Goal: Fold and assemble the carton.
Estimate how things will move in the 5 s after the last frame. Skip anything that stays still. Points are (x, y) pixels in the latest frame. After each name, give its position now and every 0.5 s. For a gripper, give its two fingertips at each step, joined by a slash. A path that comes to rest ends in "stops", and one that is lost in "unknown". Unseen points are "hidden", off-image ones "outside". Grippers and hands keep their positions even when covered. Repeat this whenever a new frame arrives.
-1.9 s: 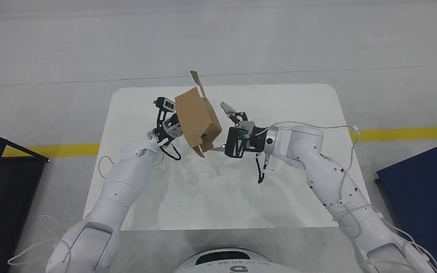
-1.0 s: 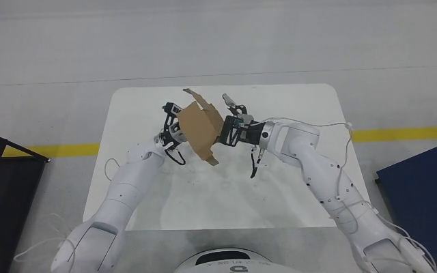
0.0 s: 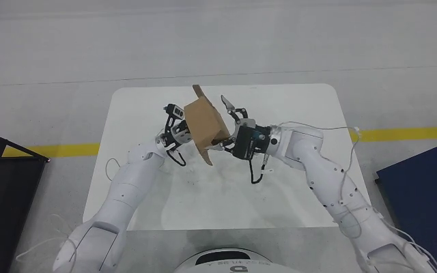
brown cardboard carton: (206, 124) (202, 118) (190, 107) (190, 108) (187, 106) (184, 104) (189, 108) stops
robot's left gripper: (209, 116)/(209, 116) (205, 113)/(204, 113) (182, 93)/(182, 93) (190, 99)/(190, 99) (191, 100)/(190, 100) (186, 97)/(185, 97) (192, 102)/(191, 102) (194, 106)/(194, 106) (192, 106)/(192, 106) stops
robot's right gripper: (206, 151)/(219, 99) (206, 143)/(223, 92) (203, 164)/(207, 119) (189, 154)/(191, 128) (191, 155)/(192, 124) (191, 154)/(192, 130) (189, 149)/(190, 129) (192, 136)/(194, 125) (200, 125)/(202, 120) (201, 143)/(209, 105) (200, 152)/(213, 100)

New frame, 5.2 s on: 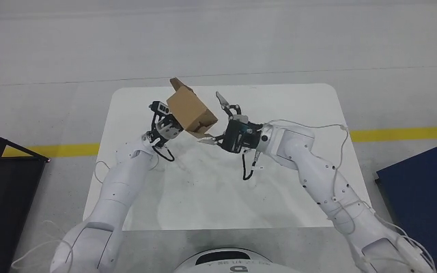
brown cardboard carton: (192, 111) (196, 114) (200, 118) (200, 118) (201, 117) (201, 115) (206, 116) (215, 123) (220, 128) (220, 128) (227, 134)
robot's left gripper: (192, 109)/(192, 109) (200, 113)/(200, 113) (205, 116)/(204, 116) (206, 117)/(206, 117) (206, 118)/(206, 118) (197, 111)/(197, 111) (208, 113)/(208, 113) (205, 108)/(205, 108) (187, 109)/(211, 121) (167, 96)/(199, 111) (183, 102)/(210, 123)
robot's right gripper: (199, 144)/(215, 94) (206, 134)/(226, 87) (203, 136)/(223, 90) (202, 135)/(221, 90) (203, 133)/(224, 89) (216, 139)/(235, 90) (224, 135)/(245, 88) (221, 133)/(244, 88) (224, 132)/(248, 87) (232, 128)/(259, 85) (250, 122)/(283, 83)

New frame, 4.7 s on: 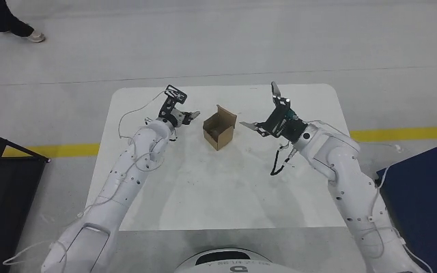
brown cardboard carton: (220, 128) (232, 137) (239, 144) stops
robot's left gripper: (171, 96)/(201, 115) (194, 107)/(220, 130) (196, 112)/(222, 136) (144, 97)/(179, 121) (144, 97)/(179, 121) (144, 97)/(179, 121) (145, 97)/(179, 122) (145, 98)/(178, 122) (163, 103)/(191, 127) (173, 105)/(198, 127) (173, 105)/(198, 127)
robot's right gripper: (240, 125)/(270, 84) (253, 123)/(287, 83) (253, 124)/(287, 83) (252, 124)/(287, 83) (236, 175)/(247, 129) (231, 182)/(242, 137) (219, 187)/(223, 154) (228, 179)/(236, 149) (229, 171)/(235, 149) (230, 168)/(233, 155) (232, 167)/(233, 159)

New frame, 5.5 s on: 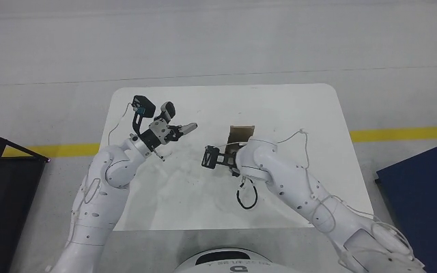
brown cardboard carton: (239, 147) (240, 149) (240, 152) (240, 153) (240, 153) (240, 153) (242, 154) (243, 155) (243, 156) (244, 157) (238, 158)
robot's left gripper: (173, 105)/(198, 127) (173, 105)/(198, 127) (173, 105)/(198, 127) (173, 105)/(198, 127) (178, 108)/(205, 135) (203, 120)/(224, 152) (213, 120)/(232, 152) (216, 118)/(235, 151) (222, 123)/(239, 157) (219, 118)/(237, 151) (207, 131)/(220, 167)
robot's right gripper: (230, 175)/(236, 152) (232, 171)/(238, 148) (232, 171)/(236, 154) (229, 184)/(242, 143) (240, 189)/(257, 147) (252, 162)/(278, 130) (241, 166)/(262, 133) (239, 167)/(259, 137) (238, 165)/(260, 134) (243, 165)/(263, 132) (239, 177)/(247, 144)

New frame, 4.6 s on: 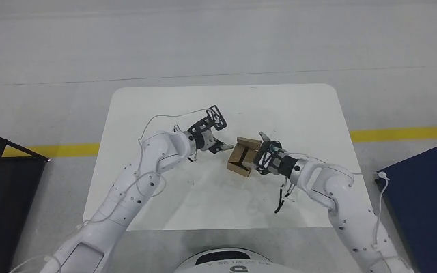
brown cardboard carton: (244, 157) (236, 159) (232, 161) (230, 163) (227, 165) (228, 164) (228, 163) (227, 163) (227, 162) (227, 159) (226, 158)
robot's left gripper: (214, 116)/(233, 150) (207, 132)/(221, 168) (210, 139)/(220, 177) (195, 120)/(213, 156) (216, 123)/(232, 157) (217, 123)/(233, 157) (211, 122)/(228, 156) (211, 123)/(228, 157) (210, 124)/(227, 157) (208, 120)/(225, 153) (182, 109)/(204, 140)
robot's right gripper: (242, 167)/(261, 133) (238, 179)/(243, 150) (238, 191)/(237, 158) (236, 190)/(235, 158) (234, 191)/(233, 158) (235, 185)/(241, 146) (230, 180)/(238, 143) (233, 184)/(240, 142) (226, 173)/(236, 139) (233, 170)/(240, 142) (237, 186)/(242, 143)

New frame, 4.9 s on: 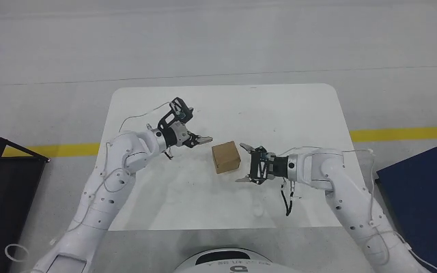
brown cardboard carton: (226, 158) (226, 158) (226, 152) (225, 146) stops
robot's left gripper: (192, 111)/(213, 142) (170, 112)/(193, 140) (170, 112)/(193, 140) (170, 112)/(193, 140) (170, 112)/(193, 140) (170, 112)/(193, 140) (170, 112)/(193, 140) (170, 112)/(193, 140) (170, 112)/(193, 140) (174, 113)/(196, 143) (189, 129)/(202, 167)
robot's right gripper: (237, 185)/(241, 144) (232, 179)/(232, 138) (224, 168)/(224, 142) (222, 151)/(222, 150) (216, 164)/(220, 138) (223, 141)/(223, 140) (221, 148)/(223, 142) (219, 153)/(222, 143) (214, 167)/(228, 130) (230, 150)/(250, 123) (232, 147)/(250, 124)

